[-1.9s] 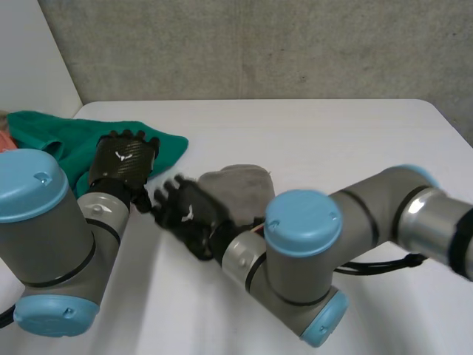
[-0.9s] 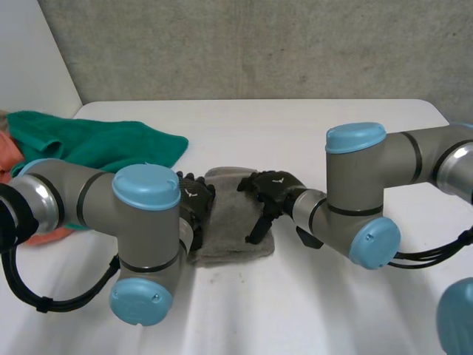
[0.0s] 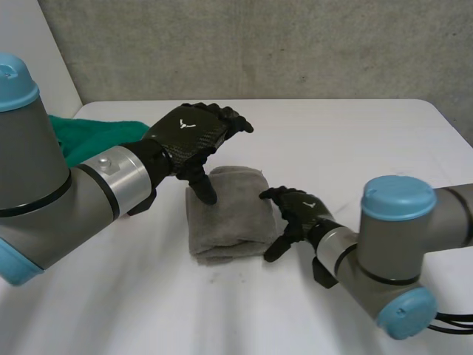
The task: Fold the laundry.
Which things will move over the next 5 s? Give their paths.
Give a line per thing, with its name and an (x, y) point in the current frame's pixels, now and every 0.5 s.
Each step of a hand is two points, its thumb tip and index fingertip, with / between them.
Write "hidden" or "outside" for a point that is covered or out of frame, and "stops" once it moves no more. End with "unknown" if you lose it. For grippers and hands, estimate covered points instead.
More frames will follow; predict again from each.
gray towel: (231, 214) (230, 212) (327, 161) (419, 150) (444, 147) stops
green towel: (90, 160) (90, 160) (90, 160) (90, 160) (90, 160) (90, 160) (96, 162) (103, 164) (155, 189) (206, 214) (258, 240)
left robot hand: (211, 202)/(251, 130) (210, 203)/(250, 132) (212, 206)/(252, 135) (213, 212)/(253, 143) (214, 214)/(254, 145) (165, 153)/(186, 80) (120, 134)/(134, 84) (80, 129)/(91, 109) (128, 190)/(144, 156) (176, 250)/(197, 203) (224, 311)/(250, 250)
right robot hand: (268, 258)/(261, 196) (253, 237)/(251, 199) (349, 167)/(350, 138) (439, 159)/(440, 130) outside (401, 113)/(384, 47) (372, 158)/(347, 94) (335, 214)/(302, 153) (342, 233)/(308, 172) (349, 252)/(315, 191) (356, 271)/(321, 210)

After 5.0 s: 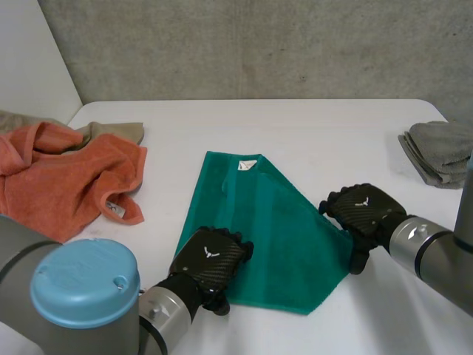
green towel: (258, 240) (258, 240) (258, 239) (254, 235) (282, 206) (258, 200) (266, 196) (270, 196) (296, 218) (282, 92) (284, 133)
left robot hand: (224, 311)/(250, 250) (225, 304)/(251, 252) (225, 295)/(249, 253) (228, 202)/(245, 167) (221, 164)/(237, 132) (181, 148)/(194, 116) (155, 131)/(167, 104) (152, 132)/(162, 106) (132, 230)/(144, 212) (129, 24)/(139, 11) (132, 86)/(141, 71)
right robot hand: (356, 271)/(321, 210) (354, 276)/(321, 215) (353, 280)/(321, 219) (354, 269)/(338, 208) (375, 197)/(375, 164) (290, 218)/(265, 163) (350, 236)/(327, 177) (376, 214)/(364, 190) (443, 219)/(416, 198) (423, 38)/(414, 16) (426, 95)/(414, 73)

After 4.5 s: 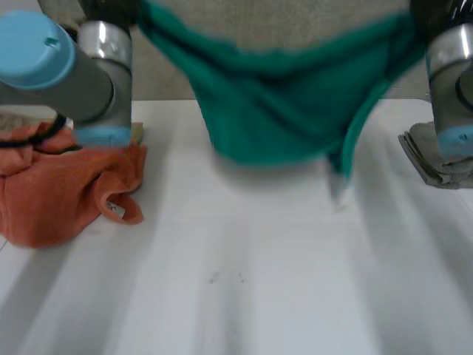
green towel: (282, 92) (284, 133) (286, 174) (288, 214) (286, 202) (286, 199) (300, 201) (340, 210) (315, 210) (291, 211) (281, 211)
left robot hand: (129, 24)/(139, 11) (132, 86)/(141, 71) (134, 147)/(144, 132) (137, 209)/(146, 192) (161, 173)/(171, 131) (158, 174)/(169, 117) (157, 191)/(168, 132) (151, 188)/(164, 124) (158, 190)/(172, 124) (165, 193)/(180, 124) (162, 196)/(177, 126)
right robot hand: (423, 38)/(414, 16) (426, 95)/(414, 73) (428, 151)/(415, 131) (430, 207)/(415, 188) (401, 180)/(391, 155) (421, 204)/(400, 156) (426, 214)/(410, 189) outside outside (369, 226)/(352, 195) (337, 220)/(316, 178)

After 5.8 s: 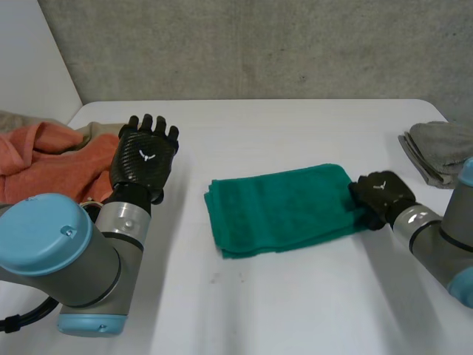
green towel: (287, 212) (248, 216) (248, 216) (248, 216) (248, 216) (244, 207) (249, 198) (295, 195) (342, 192) (348, 178) (377, 109)
left robot hand: (158, 200)/(174, 129) (156, 191)/(171, 117) (230, 238)/(243, 170) (220, 188)/(248, 107) (221, 184)/(263, 101) (224, 190)/(269, 107) (227, 192)/(273, 109) (227, 194)/(272, 111) (228, 197)/(272, 113) stops
right robot hand: (370, 225)/(353, 192) (215, 266)/(187, 243) (281, 224)/(262, 166) (286, 223)/(260, 158) (273, 256)/(242, 191) (269, 244)/(243, 200) (278, 225)/(258, 197) (331, 228)/(308, 190) (384, 231)/(357, 183) (381, 204)/(356, 161) (404, 109)/(387, 77)

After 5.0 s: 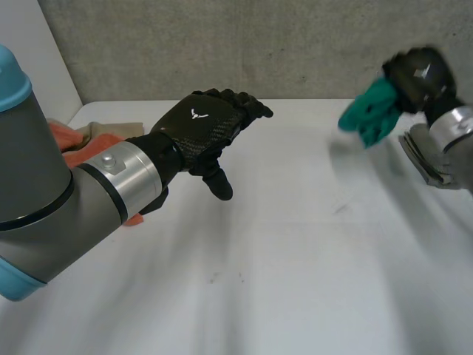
green towel: (377, 109) (439, 123) (456, 138) (457, 139) stops
orange towel: (63, 183) (63, 183) (63, 183) (64, 182) (66, 180) (68, 179) (127, 189) (198, 214) (198, 213) (209, 209) (240, 210)
left robot hand: (227, 197)/(271, 115) (228, 206)/(271, 125) (231, 210)/(274, 130) (190, 203)/(225, 138) (139, 193)/(163, 147) (87, 183)/(101, 156) (153, 179)/(170, 135) (215, 214)/(240, 146) (111, 214)/(134, 164) (108, 256)/(131, 201) (116, 268)/(139, 221)
right robot hand: (404, 109)/(387, 77) (462, 140)/(459, 102) outside outside outside (353, 237)/(321, 175) (361, 230)/(333, 167) (364, 230)/(339, 166) (333, 260)/(309, 205) (337, 227)/(322, 197) (375, 192)/(363, 167)

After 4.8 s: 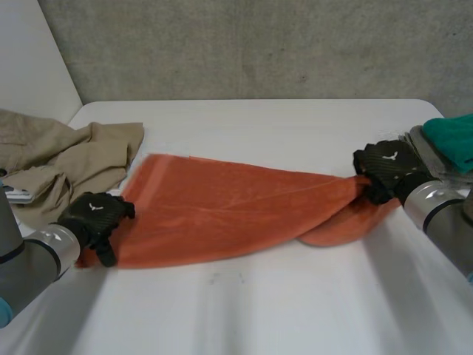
orange towel: (236, 209) (248, 212) (279, 201) (266, 221) (266, 221) (264, 218) (270, 166) (273, 146) (272, 173) (270, 132) (268, 74)
left robot hand: (109, 264)/(132, 214) (127, 274)/(149, 231) (117, 212)/(130, 189) (138, 201)/(145, 177) (140, 201)/(146, 177) (140, 198)/(147, 175) (128, 109)/(136, 88) (124, 94)/(131, 74) (130, 190)/(137, 169) (121, 157)/(126, 136) (108, 92)/(111, 71)
right robot hand: (371, 196)/(358, 170) (381, 186)/(369, 161) (423, 173)/(405, 148) (363, 158)/(330, 105) (392, 223)/(372, 173) (403, 186)/(394, 163) (433, 119)/(423, 94) (441, 112)/(428, 86) (417, 197)/(399, 173) (428, 152)/(414, 129) (448, 75)/(439, 52)

